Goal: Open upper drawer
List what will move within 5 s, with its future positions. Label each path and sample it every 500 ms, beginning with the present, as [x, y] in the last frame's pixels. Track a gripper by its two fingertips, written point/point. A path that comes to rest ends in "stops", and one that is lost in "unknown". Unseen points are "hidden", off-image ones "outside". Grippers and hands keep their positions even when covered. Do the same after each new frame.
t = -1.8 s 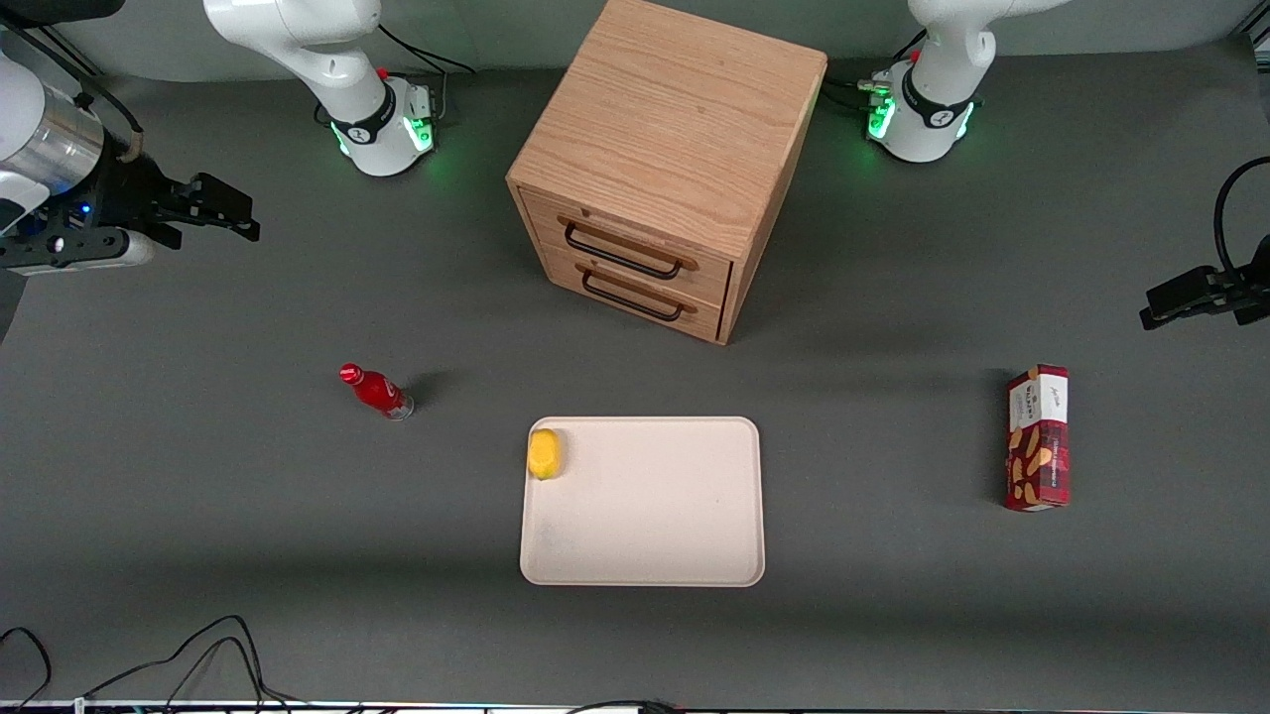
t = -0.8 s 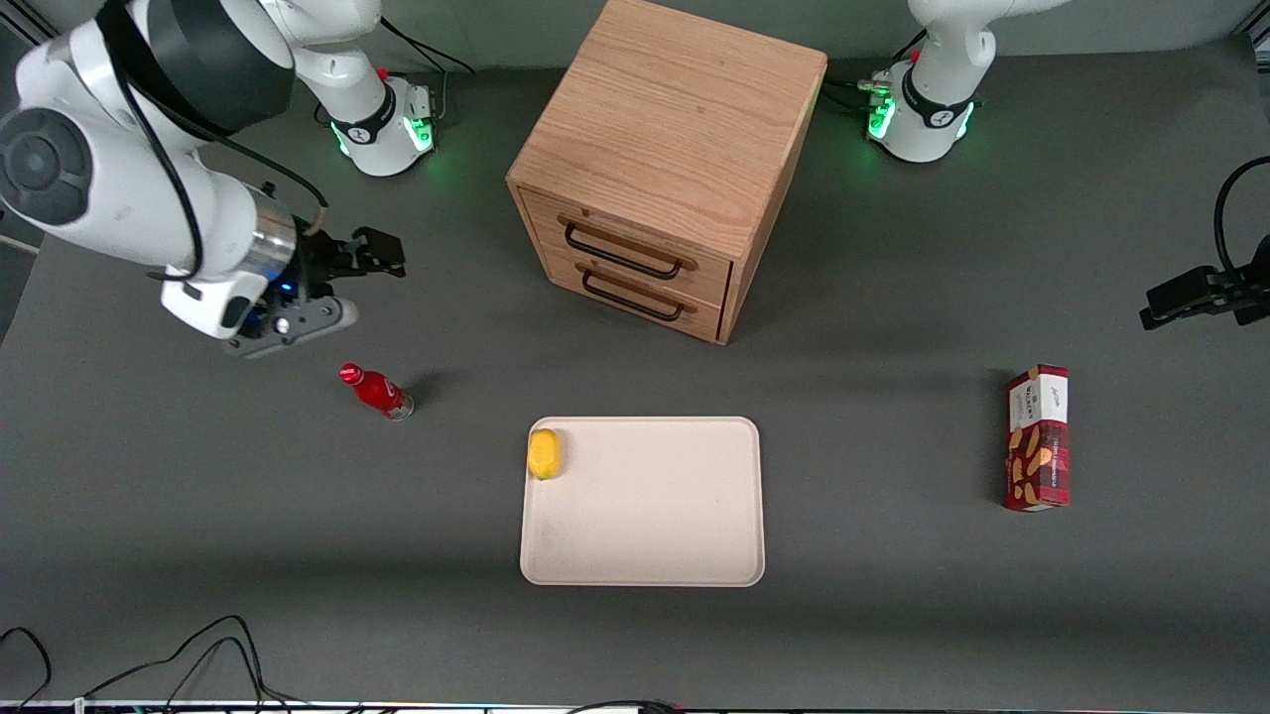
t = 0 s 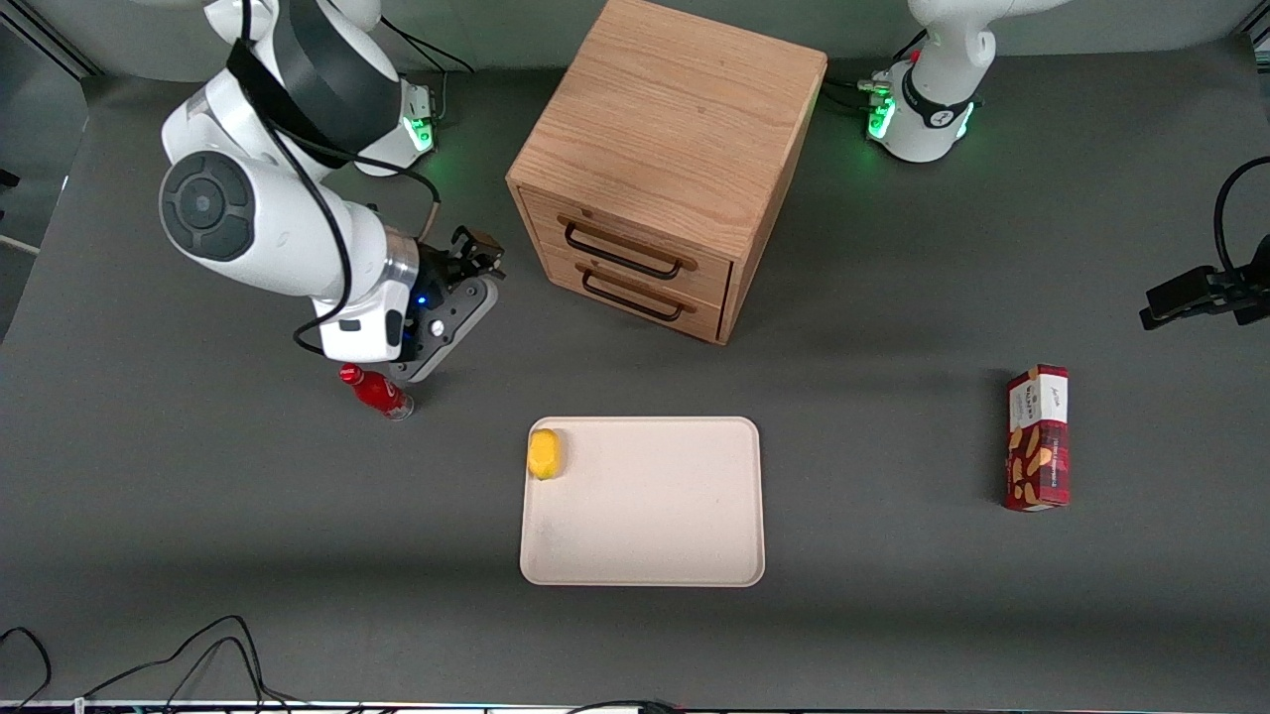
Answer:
wooden upper drawer with black handle: [655, 175] [655, 175] [655, 175] [655, 175] [655, 175] [655, 175] [655, 175] [655, 175] [651, 182] [646, 197] [640, 208]
gripper: [452, 326]/[500, 273] [519, 321]/[553, 263] [560, 313]/[589, 254] [590, 295]/[615, 238] [592, 297]/[618, 240] [594, 302]/[620, 246] [602, 304]/[627, 249] [599, 314]/[625, 259] [596, 325]/[623, 269] [588, 340]/[616, 285] [579, 353]/[609, 297]

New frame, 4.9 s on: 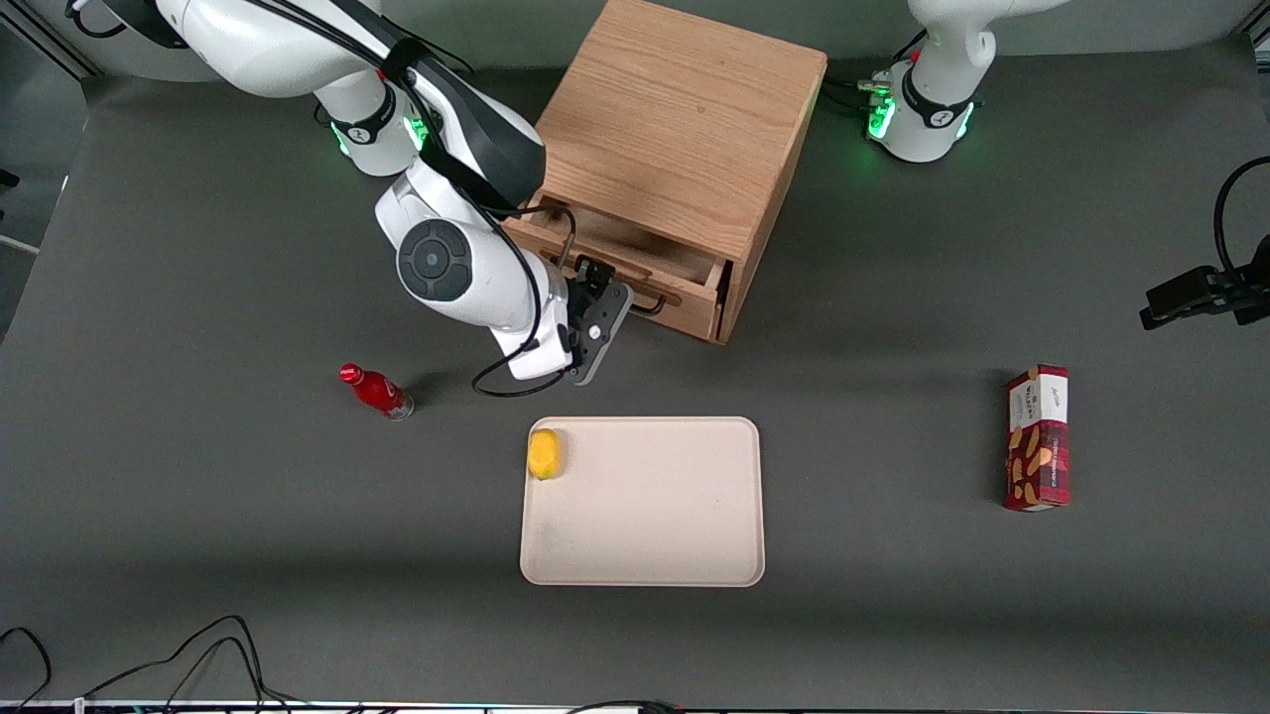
wooden upper drawer with black handle: [641, 206] [637, 215] [633, 225] [629, 236] [623, 249] [617, 262] [611, 274] [607, 283] [603, 291] [599, 300] [594, 312]
gripper: [581, 350]/[611, 295] [573, 364]/[604, 309] [570, 371]/[600, 317] [560, 385]/[593, 331] [551, 398]/[584, 345] [537, 412]/[571, 358] [531, 427]/[564, 372] [531, 439]/[562, 383] [526, 451]/[556, 394] [517, 461]/[548, 404] [510, 474]/[543, 416]

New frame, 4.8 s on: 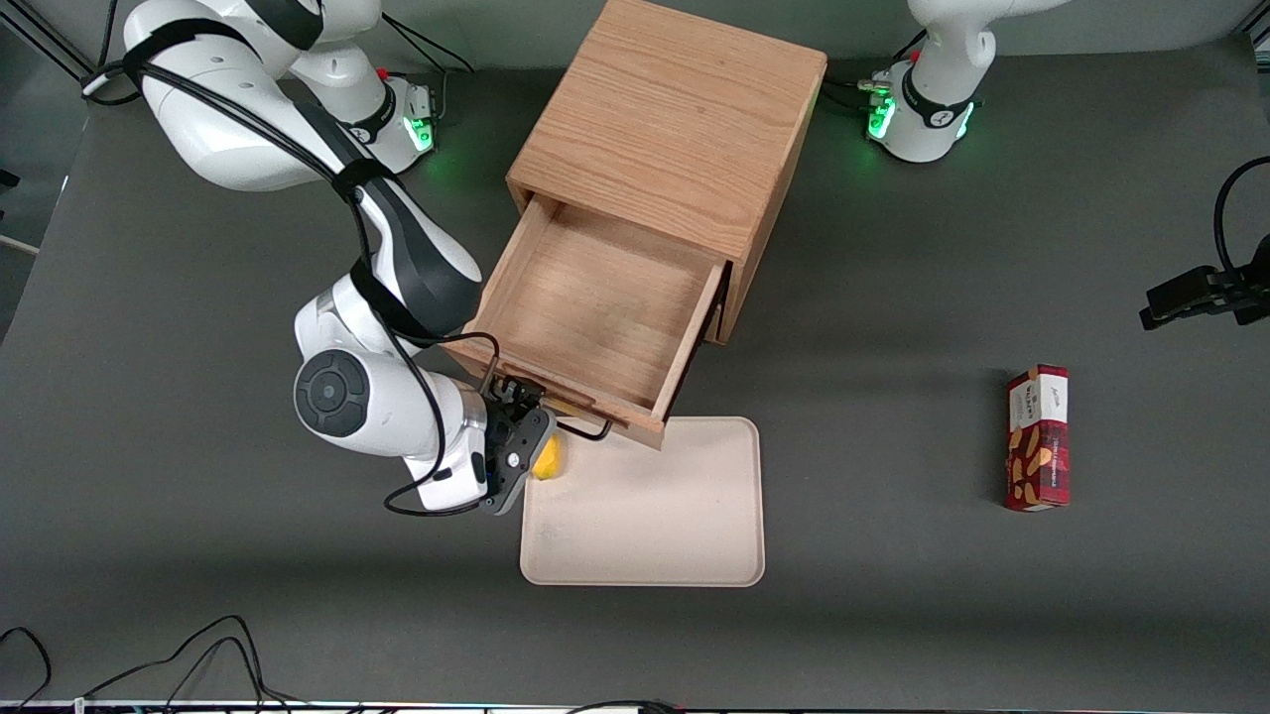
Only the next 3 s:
gripper: [511, 471]/[543, 414] [506, 479]/[539, 422] [502, 485]/[536, 427] [485, 476]/[521, 415] [409, 421]/[451, 358] [314, 308]/[380, 267] [214, 275]/[288, 266]

